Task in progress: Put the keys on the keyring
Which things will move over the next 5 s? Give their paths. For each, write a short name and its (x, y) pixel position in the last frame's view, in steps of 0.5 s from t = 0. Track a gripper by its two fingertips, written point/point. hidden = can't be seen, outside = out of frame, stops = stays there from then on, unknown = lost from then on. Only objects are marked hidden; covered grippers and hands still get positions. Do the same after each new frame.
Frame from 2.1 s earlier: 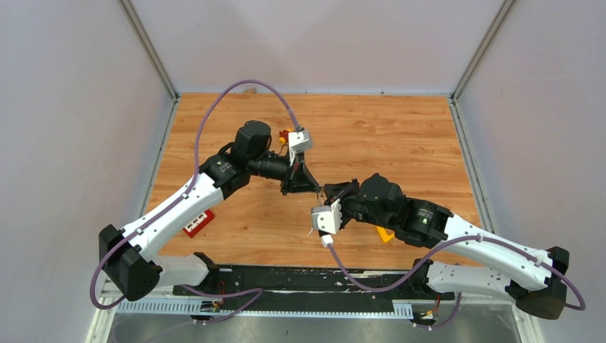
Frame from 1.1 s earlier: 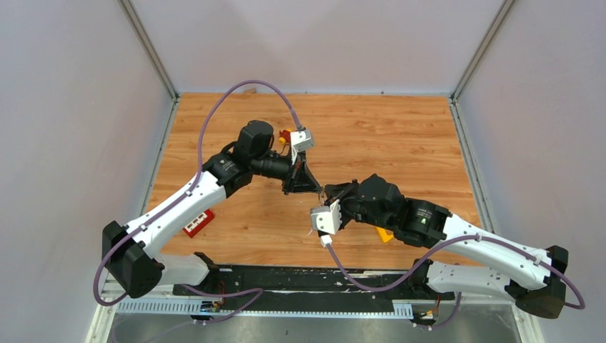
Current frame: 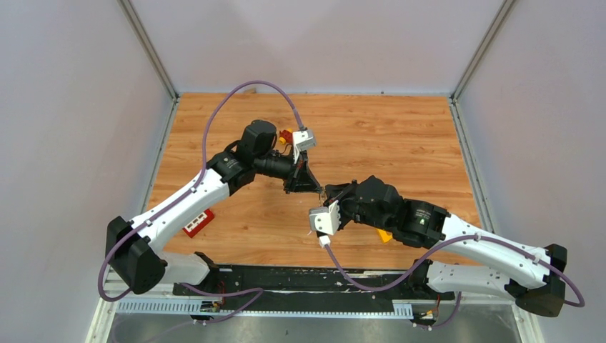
metal keyring with keys: (322, 203) (322, 203) (322, 204) (321, 205) (319, 223) (317, 221) (314, 216) (314, 220) (310, 213) (326, 209) (343, 202)
key with yellow tag: (323, 192) (323, 193) (323, 194) (323, 195) (321, 205) (320, 206) (318, 203) (317, 202) (316, 202) (334, 195) (355, 191)
robot's left gripper: (322, 190)/(322, 190) (322, 190)/(322, 190) (322, 191)/(322, 191) (323, 193)/(323, 193) (319, 205)/(319, 205) (316, 199)/(316, 199) (313, 198)/(313, 198) (313, 200)/(313, 200) (311, 197)/(311, 197) (310, 183)/(311, 190) (300, 172)/(305, 189)
robot's right gripper: (325, 189)/(325, 188) (325, 188)/(325, 187) (325, 187)/(325, 186) (325, 186)/(325, 185) (330, 183)/(330, 175) (336, 199)/(339, 170) (321, 210)/(321, 182) (316, 206)/(315, 195) (319, 201)/(319, 200) (330, 188)/(330, 187) (364, 188)/(364, 187)

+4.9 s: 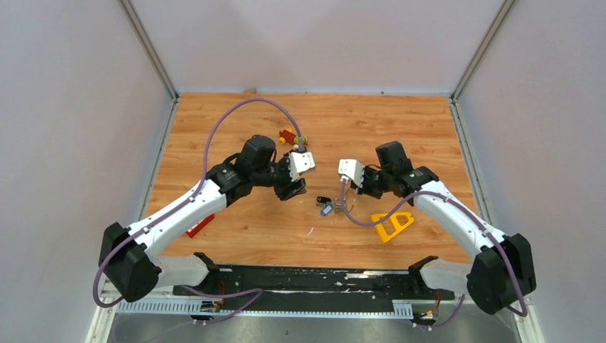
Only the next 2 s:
key with yellow tag: (355, 191) hidden hidden (380, 184) (380, 184)
robot's left gripper: (302, 175)/(306, 191) (294, 167)/(302, 187) (285, 162)/(296, 186) (245, 147)/(267, 165) (226, 139)/(253, 150)
robot's right gripper: (356, 189)/(356, 188) (380, 187)/(380, 186) (385, 190)/(388, 174) (380, 161)/(400, 138) (377, 153)/(405, 138)

